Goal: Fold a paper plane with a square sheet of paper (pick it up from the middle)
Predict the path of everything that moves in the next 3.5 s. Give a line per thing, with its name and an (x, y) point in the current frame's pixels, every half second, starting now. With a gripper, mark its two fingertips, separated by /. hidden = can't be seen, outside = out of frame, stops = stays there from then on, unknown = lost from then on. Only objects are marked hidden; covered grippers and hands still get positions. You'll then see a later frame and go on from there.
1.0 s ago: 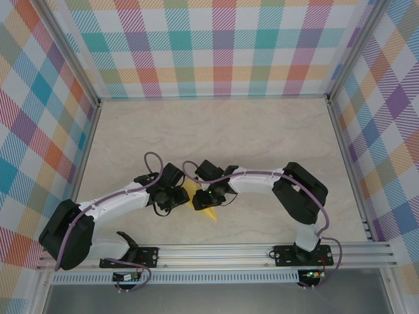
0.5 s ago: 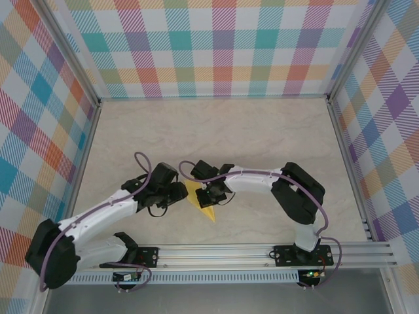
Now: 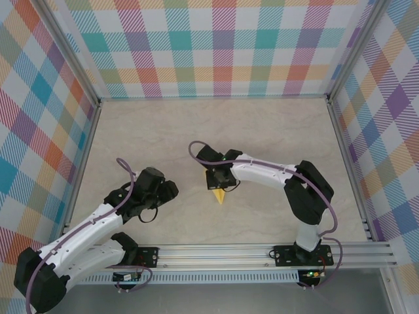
yellow paper plane: (215, 180) (221, 171) stops
robot's left gripper: (163, 195)/(174, 189) (159, 195)/(171, 189) (159, 196)/(171, 190) (158, 197)/(170, 191) (135, 187)/(157, 177) (123, 163)/(146, 158) (129, 161)/(151, 158) (130, 157)/(152, 154)
robot's right gripper: (218, 183)/(218, 183) (219, 177)/(221, 177) (219, 179)/(223, 179) (218, 177)/(227, 177) (251, 153)/(274, 155) (280, 159)/(303, 160) (275, 155)/(297, 154) (275, 153)/(297, 152)

